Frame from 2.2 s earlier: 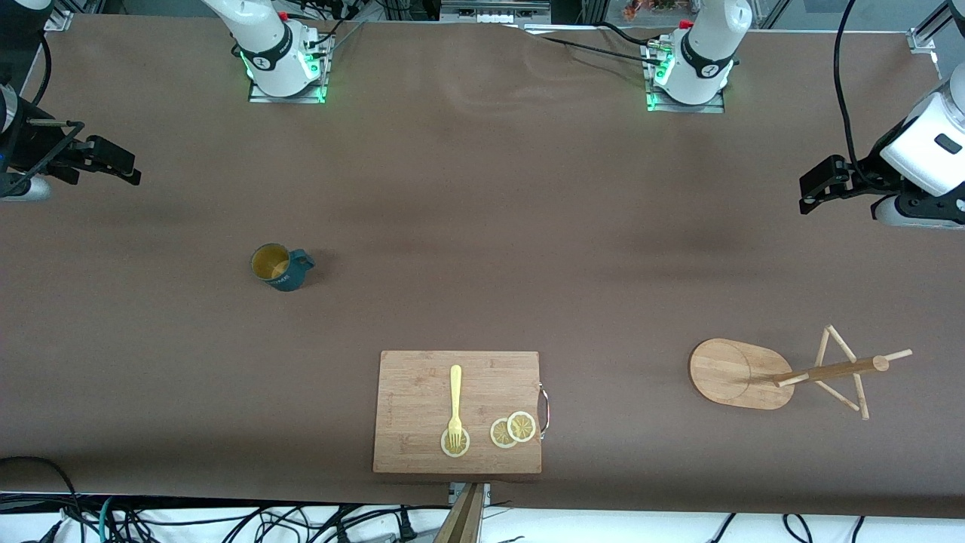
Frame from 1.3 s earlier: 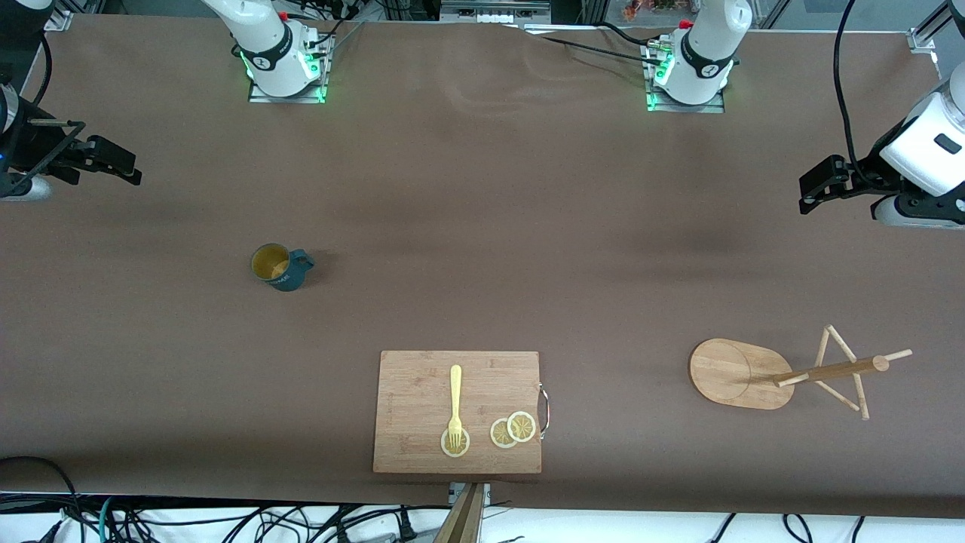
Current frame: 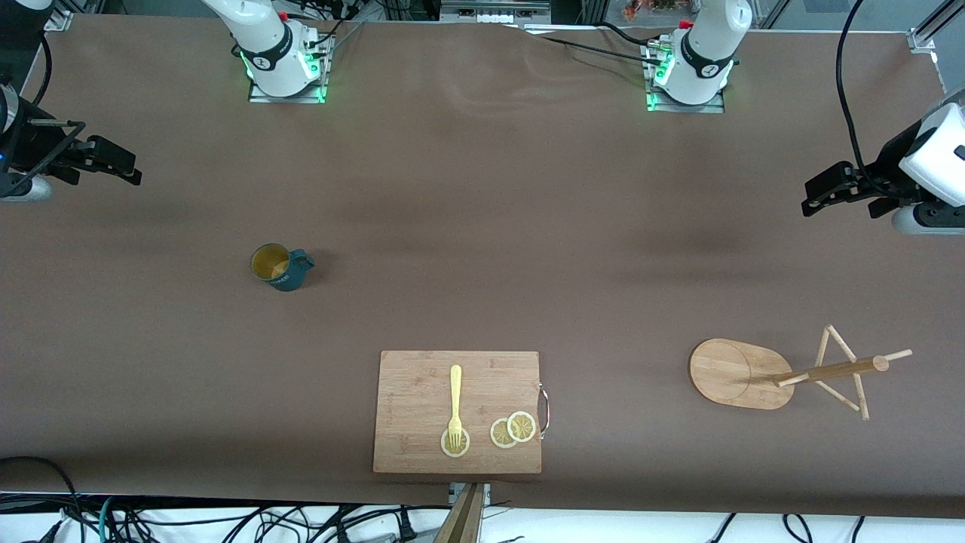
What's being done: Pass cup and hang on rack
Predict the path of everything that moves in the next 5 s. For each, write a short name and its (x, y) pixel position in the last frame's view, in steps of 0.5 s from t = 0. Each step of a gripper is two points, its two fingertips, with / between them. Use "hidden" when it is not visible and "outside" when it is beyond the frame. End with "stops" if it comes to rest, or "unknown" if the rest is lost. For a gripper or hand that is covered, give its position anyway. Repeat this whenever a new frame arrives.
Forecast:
teal cup with yellow interior: (280, 267) (280, 267) (280, 267) (280, 267) (280, 267) (278, 269) (275, 271) (272, 274) (342, 265) (434, 252) (526, 240)
robot's right gripper: (79, 178)/(136, 179) (89, 178)/(145, 178) (148, 221)/(198, 219) (207, 248)/(251, 247) (227, 257)/(269, 256) (224, 265)/(262, 262) (251, 270)/(257, 270) (248, 277)/(250, 277) (277, 271)/(279, 271) (414, 240)/(417, 240) (502, 234)/(504, 235)

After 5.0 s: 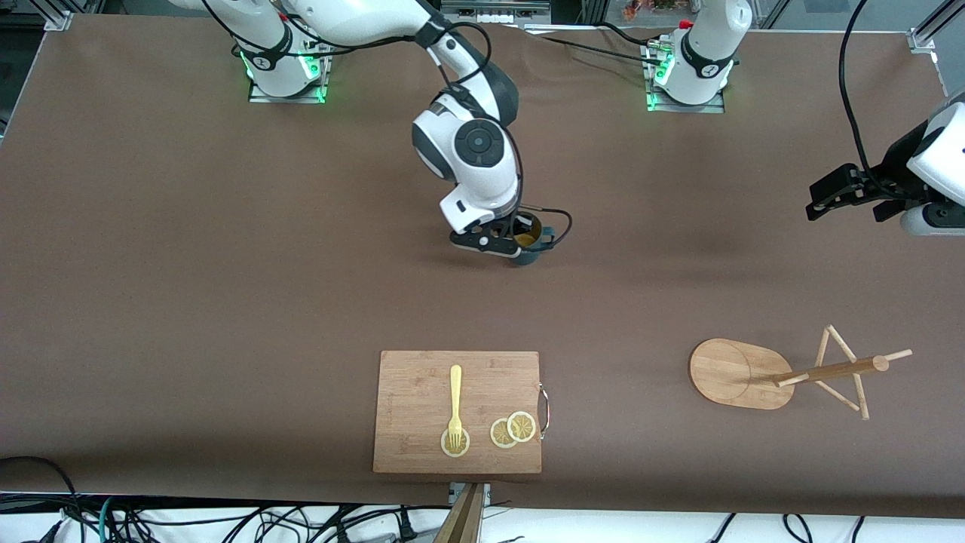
robot's left gripper: (811, 213)/(872, 214) (791, 228)/(848, 229) (767, 233)/(820, 234) (747, 234)/(795, 244) (719, 243)/(759, 257) (702, 238)/(729, 264) (679, 240)/(691, 276) (654, 235)/(656, 274) (642, 226)/(638, 265) (624, 223)/(620, 261) (594, 220)/(589, 258)
robot's right gripper: (501, 234)/(503, 235) (514, 223)/(516, 223) (509, 217)/(531, 223) (440, 199)/(485, 215) (258, 166)/(314, 182) (150, 194)/(210, 193) (120, 206)/(179, 195) (89, 197)/(148, 190) (77, 192)/(137, 185) (68, 185)/(128, 179) (64, 178)/(123, 174)

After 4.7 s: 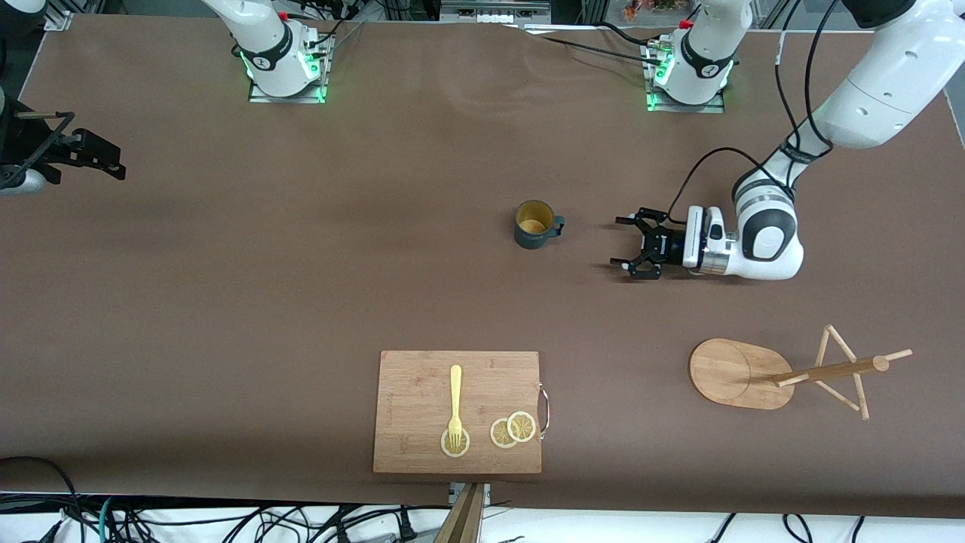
teal cup with yellow interior: (535, 225) (535, 225) (535, 225) (535, 225) (535, 225) (535, 225) (536, 227) (552, 240) (600, 250) (666, 236) (721, 212)
robot's left gripper: (616, 222)/(611, 260) (583, 217)/(577, 254) (568, 217)/(563, 253) (561, 214)/(555, 250) (558, 219)/(554, 247) (551, 220)/(548, 240) (550, 227)/(549, 236) (562, 239)/(561, 247) (615, 250)/(615, 259) (682, 230)/(682, 240) (741, 203)/(737, 213)

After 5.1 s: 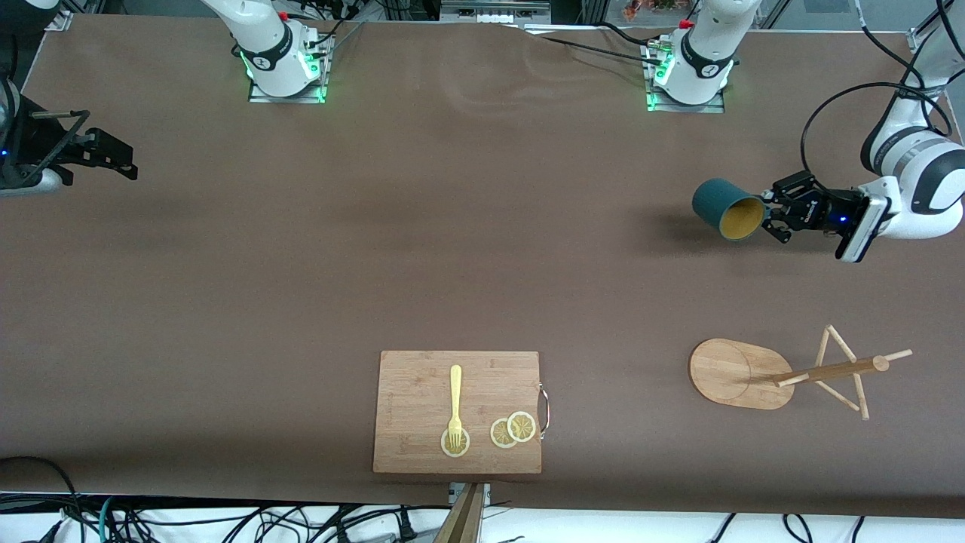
teal cup with yellow interior: (728, 208) (765, 216) (794, 252) (812, 288) (825, 304) (835, 316) (833, 320) (827, 321) (828, 325) (835, 329) (821, 341)
robot's left gripper: (747, 200)/(743, 210) (783, 205)/(775, 212) (811, 239)/(800, 244) (829, 271)/(818, 274) (844, 287)/(831, 288) (853, 299)/(840, 300) (854, 304)/(841, 304) (841, 304)/(829, 304) (845, 308)/(833, 308) (853, 312)/(840, 312) (884, 313)/(839, 314)

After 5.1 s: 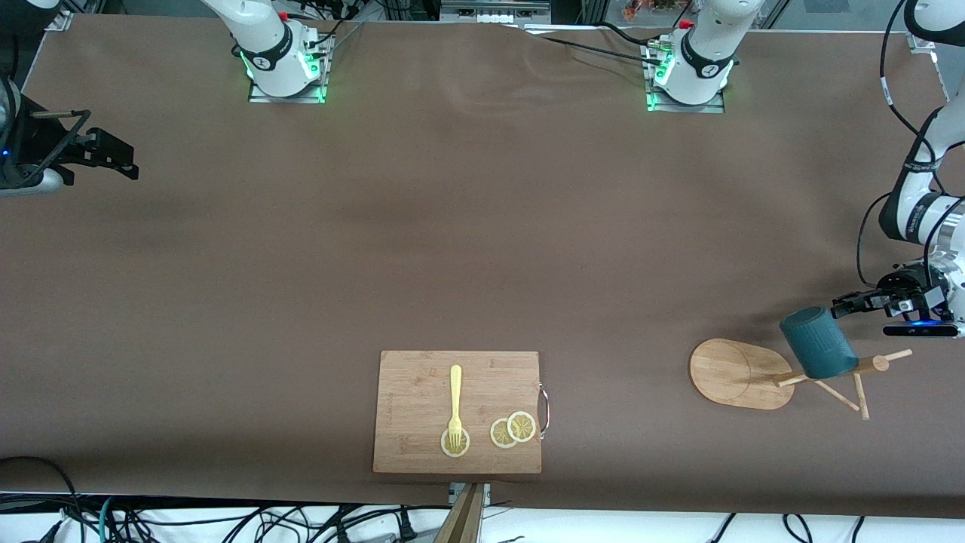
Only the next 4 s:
robot's left gripper: (885, 311)/(837, 313) (898, 285)/(857, 292) (924, 235)/(903, 253) (920, 180)/(935, 210) (863, 115)/(915, 148) (774, 107)/(834, 124) (816, 129)/(875, 135) (814, 141)/(873, 146) (798, 137)/(858, 139)

